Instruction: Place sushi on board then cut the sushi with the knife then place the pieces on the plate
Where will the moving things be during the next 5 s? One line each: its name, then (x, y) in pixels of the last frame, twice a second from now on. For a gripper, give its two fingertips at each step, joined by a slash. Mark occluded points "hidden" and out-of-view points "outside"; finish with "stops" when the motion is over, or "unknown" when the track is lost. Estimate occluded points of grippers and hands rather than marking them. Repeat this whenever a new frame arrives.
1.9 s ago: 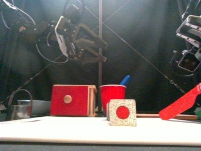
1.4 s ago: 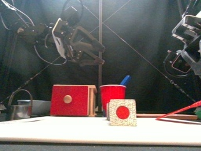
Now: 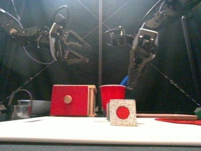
sushi piece with green centre: (114, 112) (114, 112) (131, 106) (148, 101) (160, 97) (150, 104) (146, 109) (145, 111) stops
left gripper: (91, 49)/(89, 61) (82, 53)/(81, 65) (80, 54)/(79, 65) (78, 55)/(77, 66) (76, 57)/(76, 67) (74, 59)/(74, 69) (73, 59)/(73, 69) (73, 59)/(73, 69) (74, 60)/(74, 69) (76, 61)/(75, 70) (77, 62)/(75, 71)
right gripper: (129, 87)/(130, 89) (111, 98)/(114, 101) (129, 96)/(130, 99) (147, 95)/(147, 97) (160, 95)/(157, 97) (153, 102)/(147, 103) (149, 107)/(142, 108) (150, 110)/(138, 109) (137, 101)/(131, 103) (122, 90)/(123, 96) (115, 87)/(120, 95)

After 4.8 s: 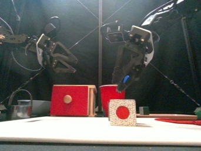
sushi piece with red centre: hidden hidden hidden (154, 85) (156, 90) (158, 99) (156, 105) (154, 109) (154, 109) (153, 110) (153, 111)
left gripper: (77, 61)/(76, 71) (77, 63)/(75, 72) (76, 64)/(74, 73) (75, 64)/(73, 74) (75, 65)/(73, 74) (75, 65)/(73, 74) (75, 65)/(73, 74) stops
right gripper: (114, 83)/(119, 92) (116, 93)/(120, 99) (118, 103)/(122, 107) (139, 93)/(139, 96) (157, 88)/(153, 90) (161, 97)/(154, 98) (159, 103)/(152, 104) (158, 107)/(150, 108) (158, 104)/(148, 104) (156, 98)/(143, 94) (144, 97)/(136, 94)

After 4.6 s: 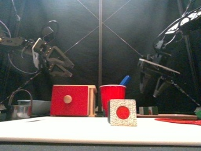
sushi piece with green centre: (119, 112) (119, 112) (119, 112) (119, 112) (119, 112) (120, 111) (125, 109) (152, 98) (174, 94) (167, 104) (166, 110)
sushi piece with red centre: (123, 113) (123, 113) (123, 113) (123, 113) (121, 115) (119, 118) stops
right gripper: (155, 96)/(141, 92) (141, 97)/(134, 95) (127, 97)/(127, 97) (113, 98)/(119, 100) (115, 104)/(121, 106) (118, 108)/(121, 109) (123, 104)/(125, 106) (150, 93)/(150, 94) (176, 90)/(172, 91) (170, 102)/(163, 102) (170, 108)/(163, 108)

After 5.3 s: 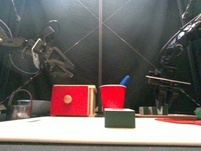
sushi piece with red centre: (120, 118) (120, 118) (120, 118) (120, 118) (120, 118) (120, 118) (121, 118) (132, 101) (169, 103) (186, 104) (180, 106)
left gripper: (74, 67)/(73, 76) (73, 69)/(72, 77) (73, 69)/(72, 77) (77, 65)/(75, 74) (80, 61)/(77, 72) (79, 64)/(75, 74) (78, 65)/(75, 74) (78, 64)/(75, 74) (80, 62)/(77, 72) stops
right gripper: (167, 108)/(159, 108) (169, 109)/(160, 108) (158, 90)/(150, 86) (146, 95)/(151, 90) (133, 103)/(147, 99) (118, 112)/(129, 113) (120, 118)/(127, 123) (134, 102)/(135, 104) (175, 102)/(168, 105) (194, 103)/(182, 105) (187, 106)/(174, 106)

